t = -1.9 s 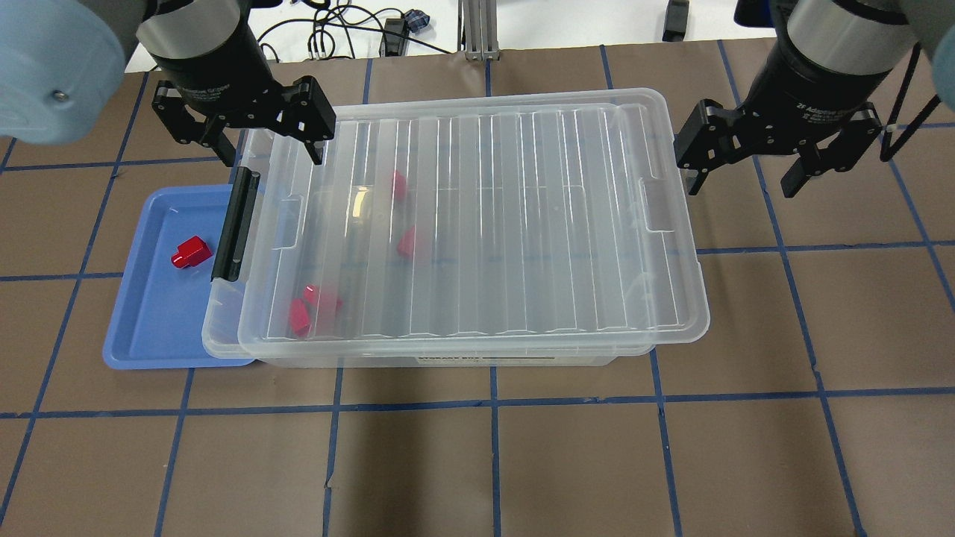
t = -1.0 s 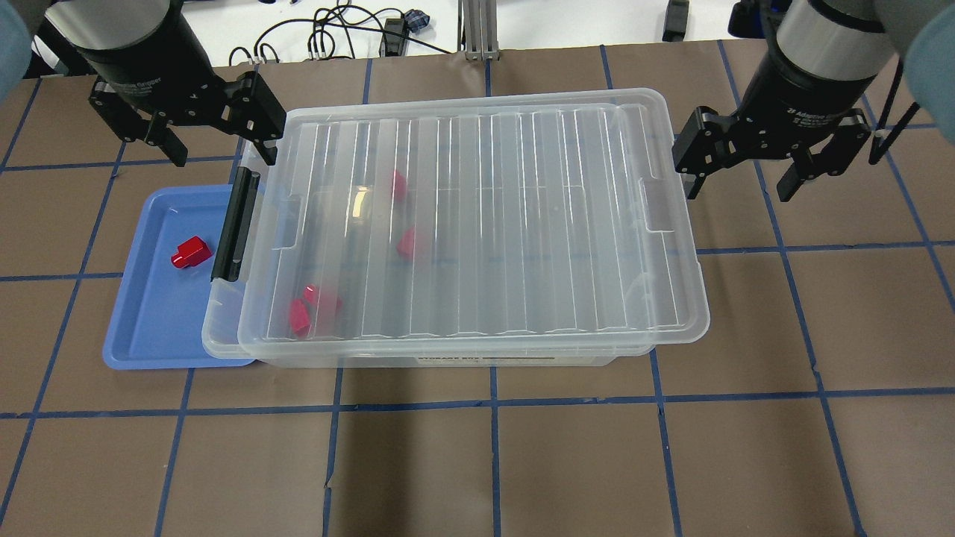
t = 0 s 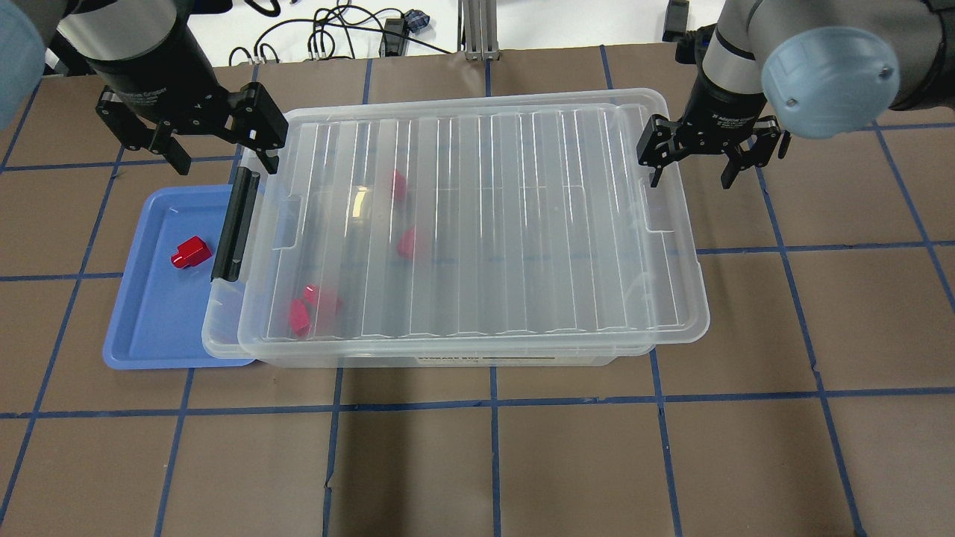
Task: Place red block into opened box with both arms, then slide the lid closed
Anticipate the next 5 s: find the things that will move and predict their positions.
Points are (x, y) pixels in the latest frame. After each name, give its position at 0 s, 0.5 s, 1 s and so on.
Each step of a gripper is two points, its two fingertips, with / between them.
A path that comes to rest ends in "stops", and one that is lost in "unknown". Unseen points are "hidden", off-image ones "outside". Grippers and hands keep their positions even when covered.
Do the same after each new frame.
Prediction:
clear plastic lid: (473, 221) (473, 221) (473, 221) (474, 221) (502, 220) (531, 218) (556, 218) (571, 218) (594, 218) (600, 218) (602, 218)
red block: (191, 252) (191, 252) (191, 252) (191, 252) (191, 252) (191, 252) (193, 253) (194, 244) (172, 208) (164, 169) (234, 174)
robot's left gripper: (191, 168)/(272, 167) (146, 174)/(219, 179) (115, 184)/(172, 199) (134, 199)/(174, 221) (149, 217)/(183, 239) (166, 238)/(198, 259) (180, 249)/(208, 268) (190, 247)/(203, 256) (163, 214)/(175, 223) (155, 175)/(172, 181) (236, 171)/(257, 174)
robot's right gripper: (656, 181)/(723, 183) (654, 183)/(719, 185) (661, 187)/(725, 188) (669, 186)/(733, 188) (698, 180)/(763, 182) (727, 178)/(792, 177) (758, 176)/(824, 173) (771, 175)/(838, 170) (796, 176)/(864, 172) (802, 175)/(870, 172) (806, 173)/(874, 170)

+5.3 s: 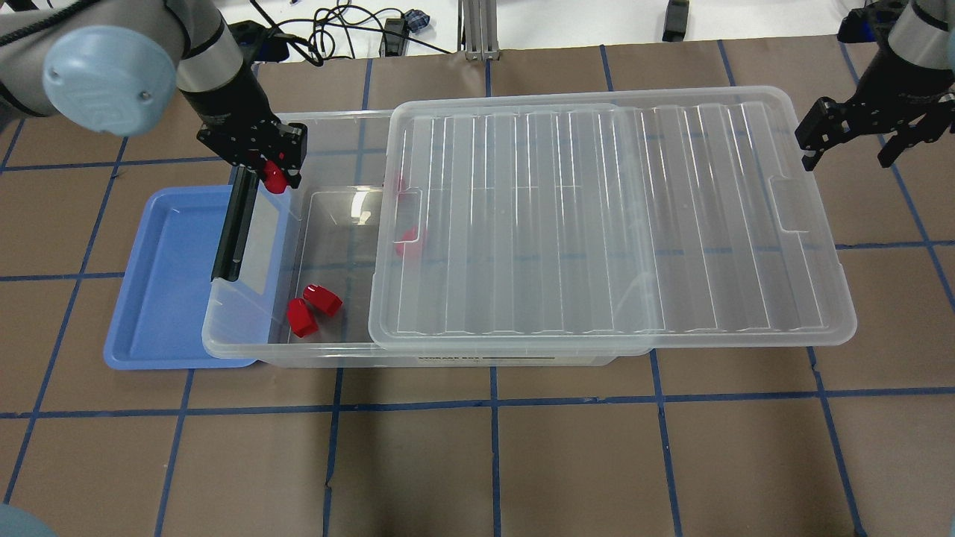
clear plastic lid: (603, 218) (603, 218) (603, 218) (603, 218) (603, 218) (603, 218) (603, 218) (603, 218) (603, 218) (603, 218) (576, 218)
red block: (273, 176) (300, 206) (309, 223) (326, 234) (337, 241) stops
robot's left gripper: (271, 181)/(292, 182) (299, 211)/(320, 211) (312, 230)/(332, 231) (325, 238)/(344, 239) (316, 233)/(355, 234) (288, 206)/(345, 207) (256, 153)/(325, 156) (227, 137)/(303, 140) (215, 150)/(291, 152) (210, 170)/(285, 171) (200, 178)/(277, 178)
robot's right gripper: (809, 165)/(880, 162) (830, 161)/(911, 157) (837, 176)/(922, 171) (842, 175)/(928, 170) (850, 175)/(937, 172) (855, 178)/(940, 176) (872, 183)/(952, 184) (862, 200)/(938, 201) (846, 219)/(919, 220) (834, 221)/(906, 225) (802, 218)/(874, 222)

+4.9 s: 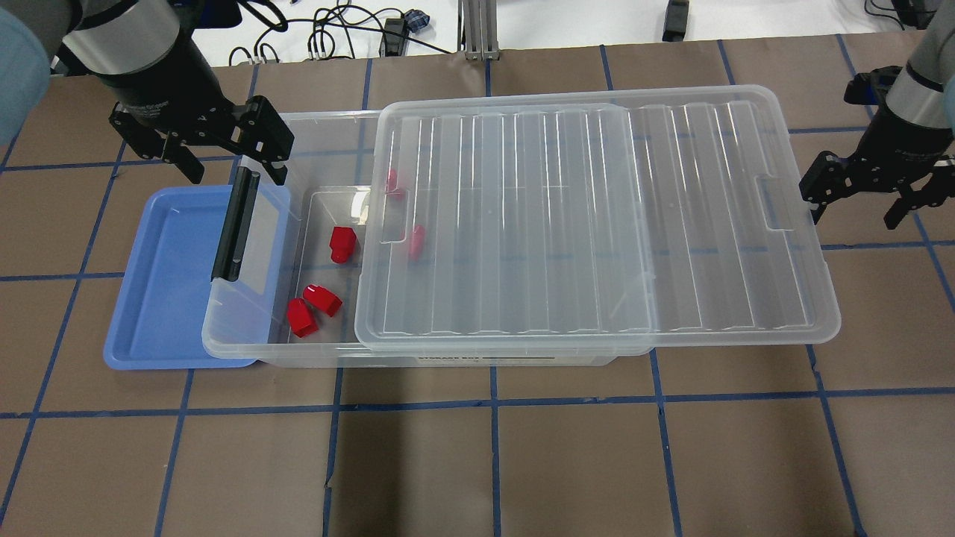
clear plastic lid: (588, 218) (548, 218) (509, 219) (476, 220) (458, 221) stops
robot's left gripper: (202, 179)/(279, 179) (202, 157)/(279, 153) (213, 178)/(288, 172) (205, 171)/(283, 164) (200, 162)/(279, 155) (198, 161)/(276, 155) (187, 167)/(267, 161) (197, 160)/(277, 155) stops
robot's right gripper: (809, 218)/(881, 223) (776, 217)/(847, 221) (733, 218)/(803, 221) (697, 216)/(766, 221) (681, 216)/(749, 220) (685, 202)/(756, 206) (693, 178)/(773, 186) (689, 197)/(772, 206) (685, 202)/(771, 214) (704, 200)/(792, 209) (706, 198)/(796, 206)

